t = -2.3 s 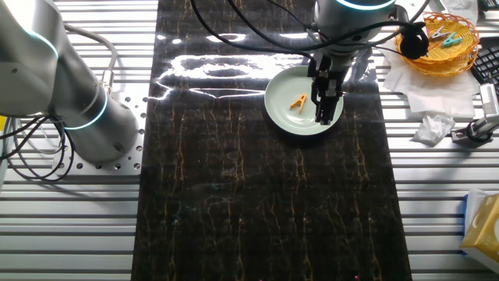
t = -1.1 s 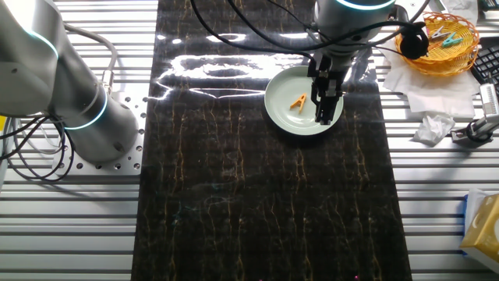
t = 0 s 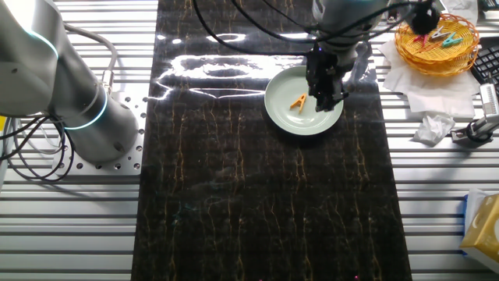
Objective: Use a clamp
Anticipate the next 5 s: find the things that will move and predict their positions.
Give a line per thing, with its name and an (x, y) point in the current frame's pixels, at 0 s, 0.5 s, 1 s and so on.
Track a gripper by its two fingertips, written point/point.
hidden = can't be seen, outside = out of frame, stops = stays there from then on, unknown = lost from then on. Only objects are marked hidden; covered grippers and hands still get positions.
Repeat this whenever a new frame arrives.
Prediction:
gripper: (311, 92)/(320, 111) (315, 102)/(315, 103) (311, 102)/(311, 102) (303, 99)/(303, 99) (302, 99)/(302, 99) (301, 104)/(301, 104) stops

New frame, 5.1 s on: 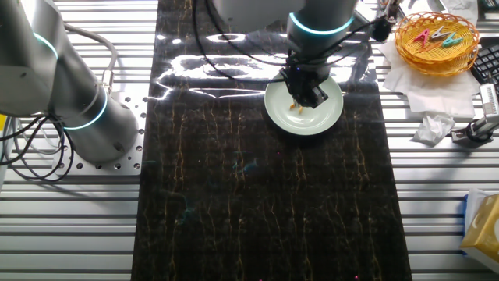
gripper: (298, 105)/(298, 105) (299, 106)/(299, 106) (302, 104)/(302, 104) (303, 103)/(303, 103) (303, 103)/(303, 103) (308, 101)/(308, 101) (314, 97)/(314, 97) stops

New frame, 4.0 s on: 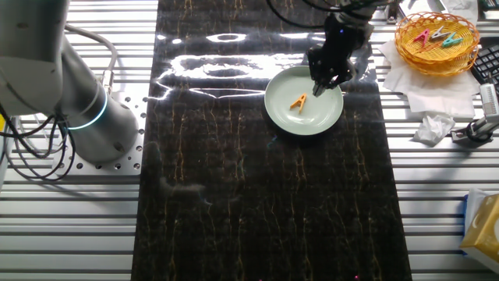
gripper: (317, 96)/(317, 96) (317, 96)/(317, 96) (317, 95)/(317, 95) (319, 99)/(319, 99) (316, 107)/(316, 107) (312, 110)/(312, 110) (307, 110)/(312, 113) stops

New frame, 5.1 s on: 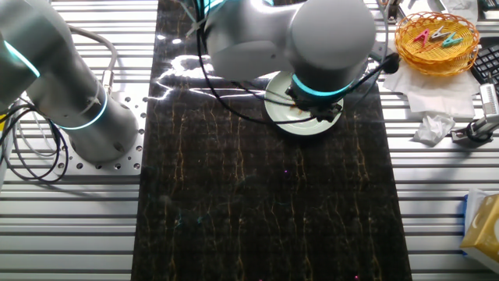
gripper: (306, 109)/(313, 114) (306, 111)/(313, 115) (302, 111)/(316, 119) (297, 115)/(312, 122) (294, 108)/(309, 114) (298, 97)/(313, 103) (304, 99)/(316, 105) (305, 97)/(318, 105) (303, 100)/(316, 108) (302, 101)/(315, 109) (305, 103)/(312, 109)

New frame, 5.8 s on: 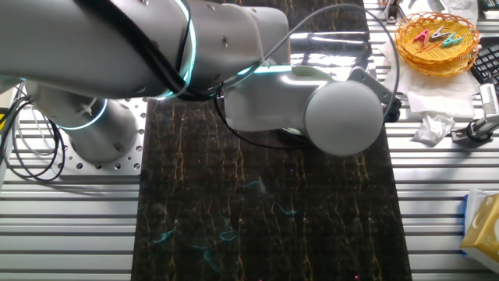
gripper: (304, 100)/(317, 109) (305, 100)/(316, 108) (308, 103)/(314, 107) (303, 100)/(317, 108) (300, 96)/(313, 104) (294, 99)/(307, 106) (292, 99)/(305, 107) (291, 101)/(304, 108) stops

